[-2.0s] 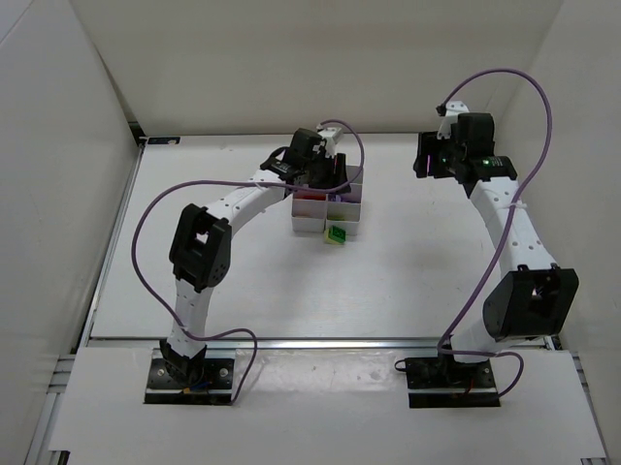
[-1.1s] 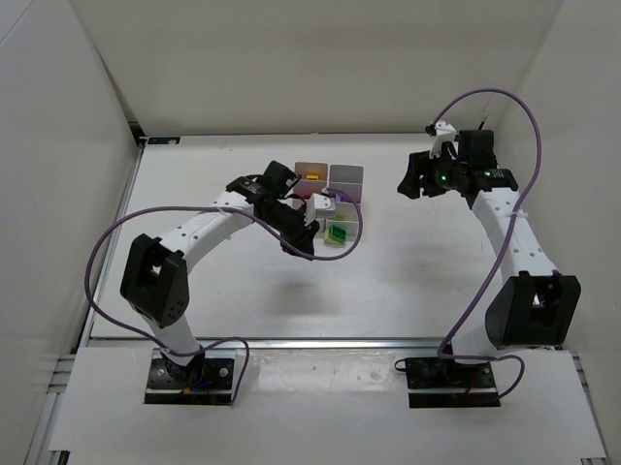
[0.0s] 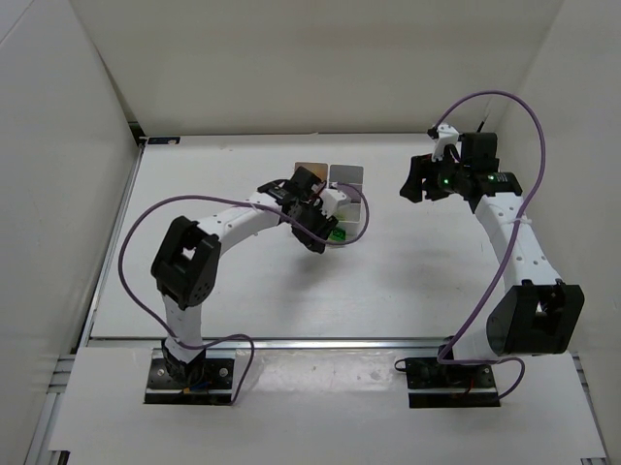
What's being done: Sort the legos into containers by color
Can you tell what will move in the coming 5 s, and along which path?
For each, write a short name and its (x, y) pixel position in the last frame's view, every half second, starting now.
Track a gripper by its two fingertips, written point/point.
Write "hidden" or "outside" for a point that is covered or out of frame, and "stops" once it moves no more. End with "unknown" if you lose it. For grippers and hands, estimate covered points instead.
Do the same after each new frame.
dark green lego brick: (337, 233) (337, 233) (337, 235) (333, 235) (327, 230) (317, 216) (317, 189) (312, 194) (307, 201) stops
lime green lego brick: (334, 238) (334, 238) (334, 238) (331, 238) (325, 233) (316, 219) (317, 194) (315, 198) (310, 204) stops
robot's left gripper: (315, 242)/(324, 251) (327, 221)/(351, 225) (321, 234)/(346, 234) (318, 233)/(334, 234) (326, 229)/(327, 229) (313, 216)/(314, 216) (310, 185)/(310, 184) (306, 191)/(306, 191) (300, 198)/(300, 198) stops
robot's right gripper: (401, 192)/(420, 187) (402, 193)/(422, 189) (404, 198)/(424, 193) (410, 199)/(430, 196) (409, 204)/(428, 201) (397, 206)/(412, 203) (369, 203)/(376, 194) (327, 237)/(332, 216) (320, 216)/(330, 196) (309, 221)/(317, 198) (308, 213)/(313, 199)

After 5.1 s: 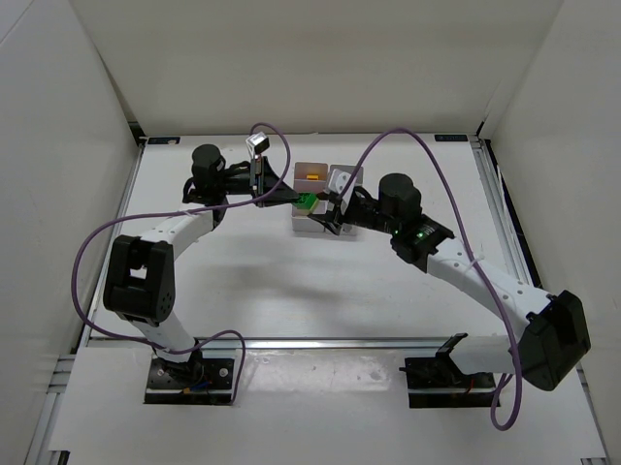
dark green lego brick: (306, 201) (304, 198) (302, 190) (291, 175) (257, 164) (249, 171) (248, 172) (250, 177) (290, 173) (330, 171) (344, 172)
lime green lego brick: (309, 204) (308, 202) (310, 200) (321, 219) hidden (343, 211) (347, 213) (350, 217) stops
robot's left gripper: (299, 198)/(299, 198) (298, 195)/(298, 195) (295, 183)/(294, 183) (285, 171)/(284, 171) (250, 162)/(251, 162) (241, 170)/(242, 169) (241, 170)/(241, 170) (242, 174)/(243, 173) (277, 172)/(277, 171) (330, 163)/(331, 163) (335, 166)/(335, 166)
robot's right gripper: (307, 214)/(313, 197) (304, 209)/(309, 197) (306, 210)/(311, 198) (318, 227)/(323, 216) (335, 195)/(344, 189) (342, 209)/(352, 207) (343, 207)/(353, 205) (338, 205)/(356, 202) (350, 186)/(372, 182) (420, 163)/(445, 164) (424, 166)/(449, 167)

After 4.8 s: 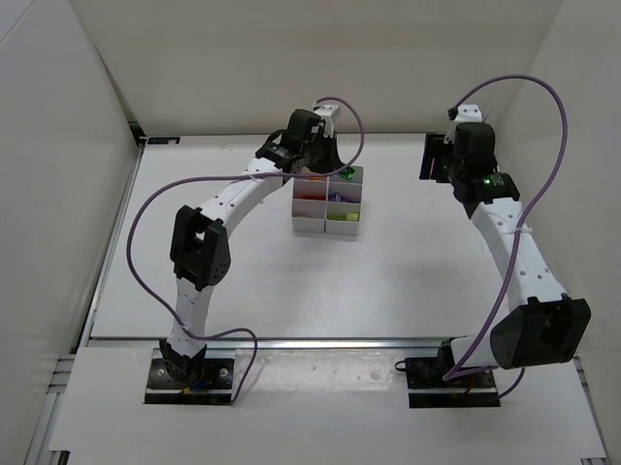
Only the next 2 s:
robot's left gripper: (339, 165)/(340, 165) (332, 161)/(333, 161) (330, 167)/(338, 169) (325, 160)/(345, 163) (241, 169)/(270, 169)
robot's right gripper: (424, 164)/(449, 165) (421, 167)/(446, 168) (418, 169)/(442, 170) (412, 176)/(435, 176) (388, 188)/(417, 186)

